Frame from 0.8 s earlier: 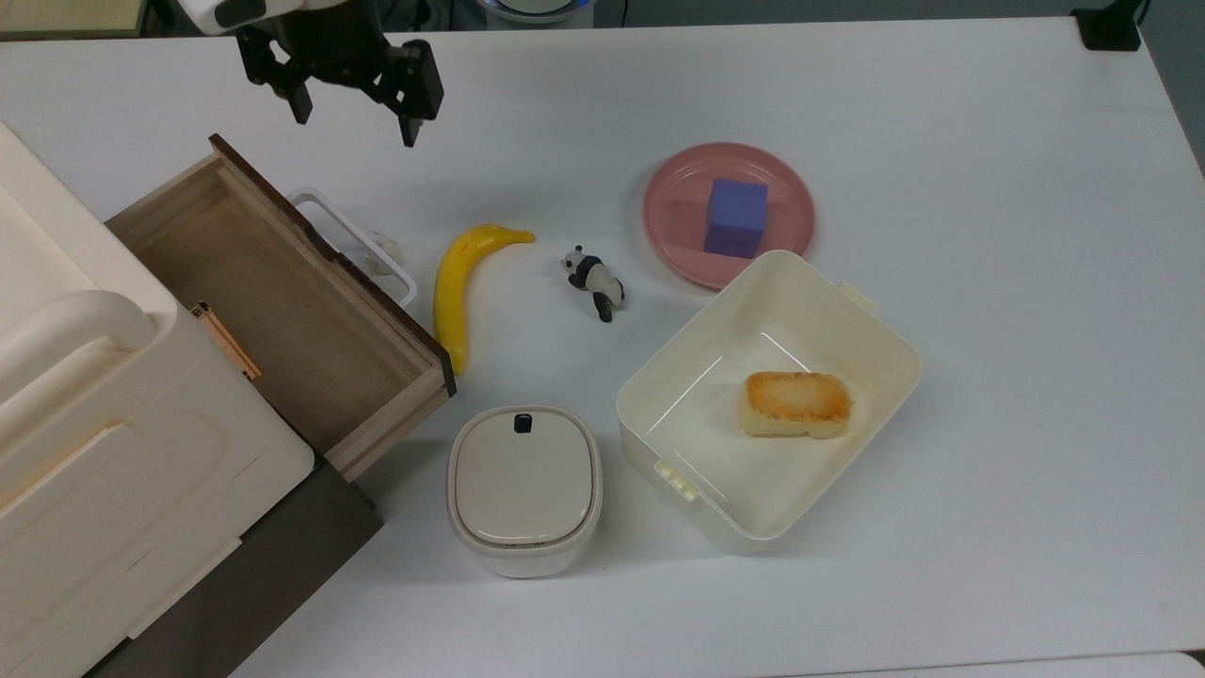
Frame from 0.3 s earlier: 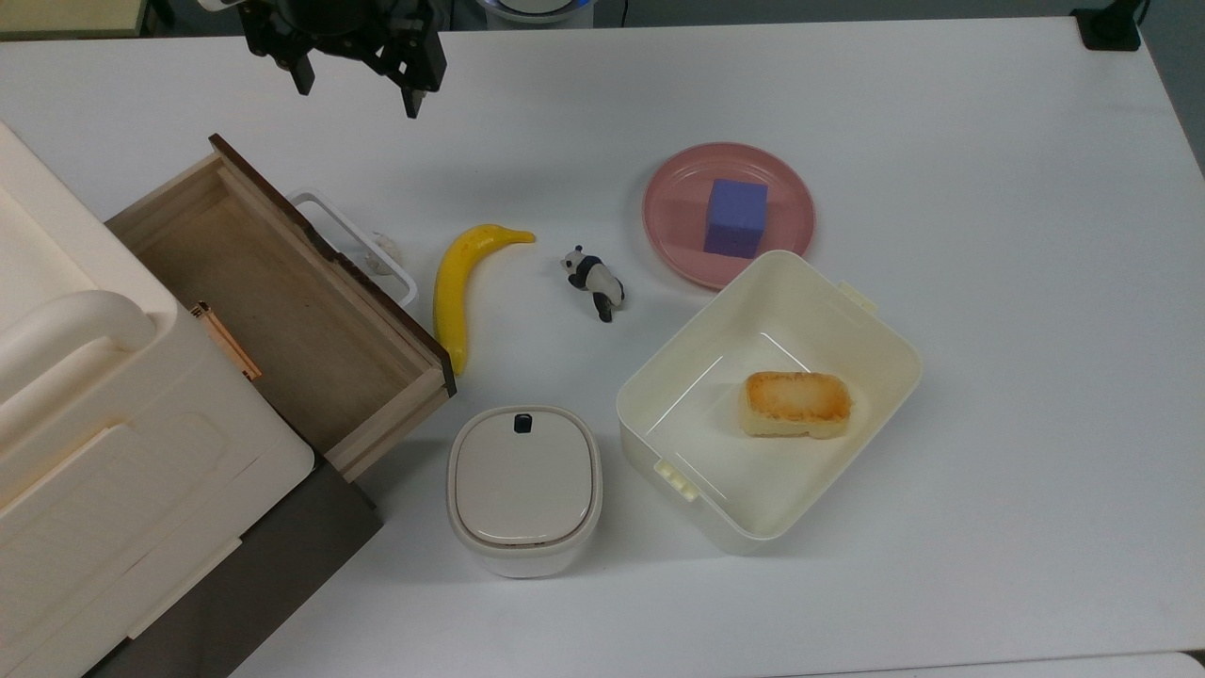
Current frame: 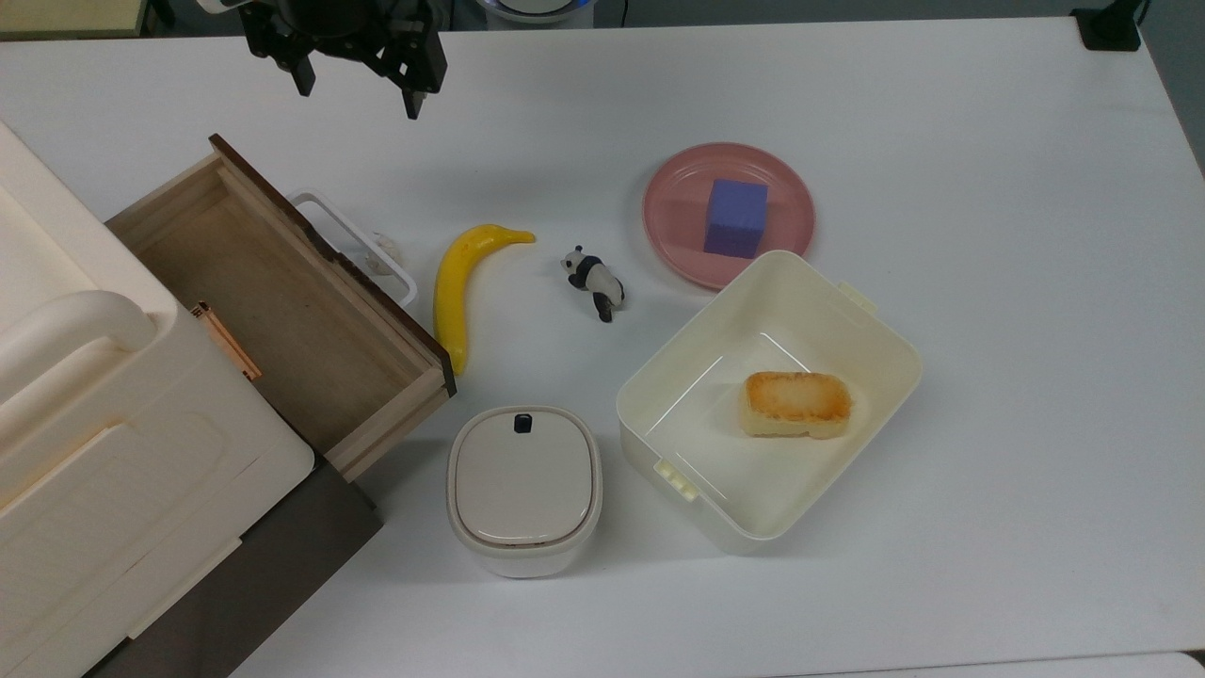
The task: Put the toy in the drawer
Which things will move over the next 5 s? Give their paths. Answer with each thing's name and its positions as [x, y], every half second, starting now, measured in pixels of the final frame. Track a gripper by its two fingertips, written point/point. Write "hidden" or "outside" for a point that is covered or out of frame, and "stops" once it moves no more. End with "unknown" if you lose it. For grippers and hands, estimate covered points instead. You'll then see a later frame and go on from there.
black and white panda toy: [595, 283] [595, 283] [595, 283] [595, 283] [595, 283] [597, 276] [598, 269] [581, 273] [517, 281] [415, 259] [320, 252]
gripper: [313, 90]/[411, 111] [320, 97]/[417, 117] [352, 118]/[447, 135] [428, 165]/[515, 173] [470, 208]/[555, 206] [541, 267]/[613, 240] [575, 276]/[614, 261] [575, 280]/[607, 267] [500, 298]/[539, 290] [390, 267]/[435, 263] [295, 249]/[341, 247]

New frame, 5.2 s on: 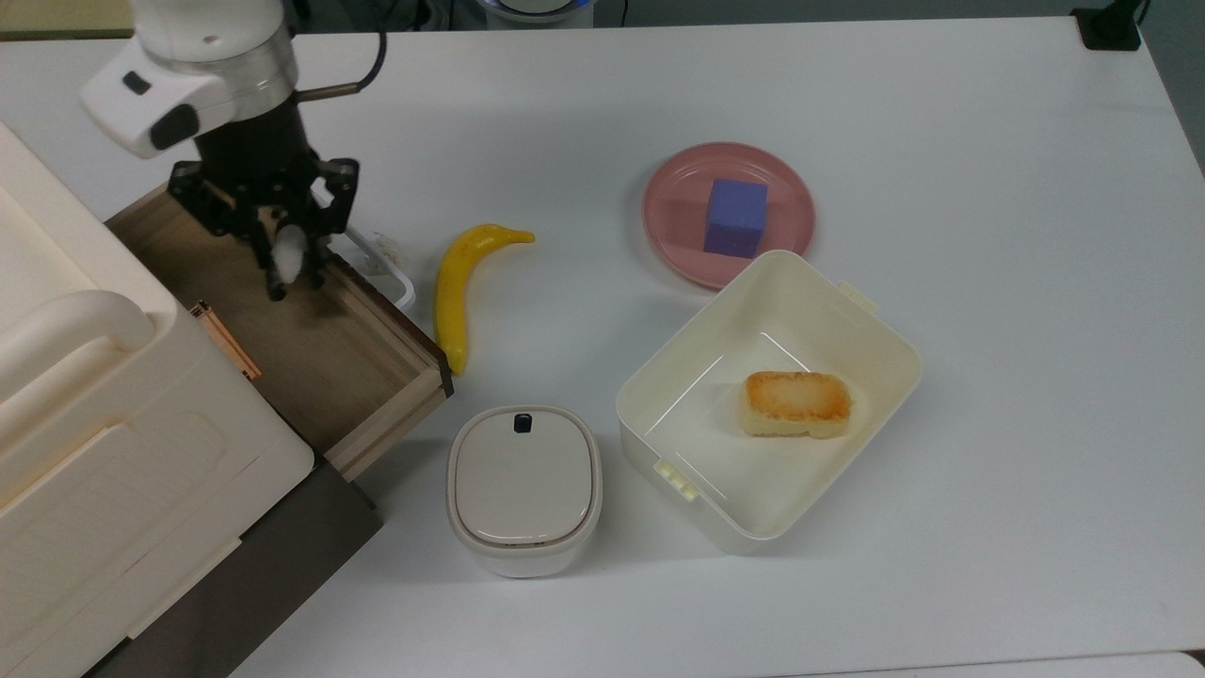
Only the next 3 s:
black and white panda toy: [292, 252] [261, 294] [274, 310] stops
gripper: [272, 260]/[319, 260] [243, 306]/[287, 307] [223, 306]/[313, 309] [234, 269]/[333, 275] [409, 219]/[508, 219] [411, 139]/[508, 149] [444, 121]/[540, 135]

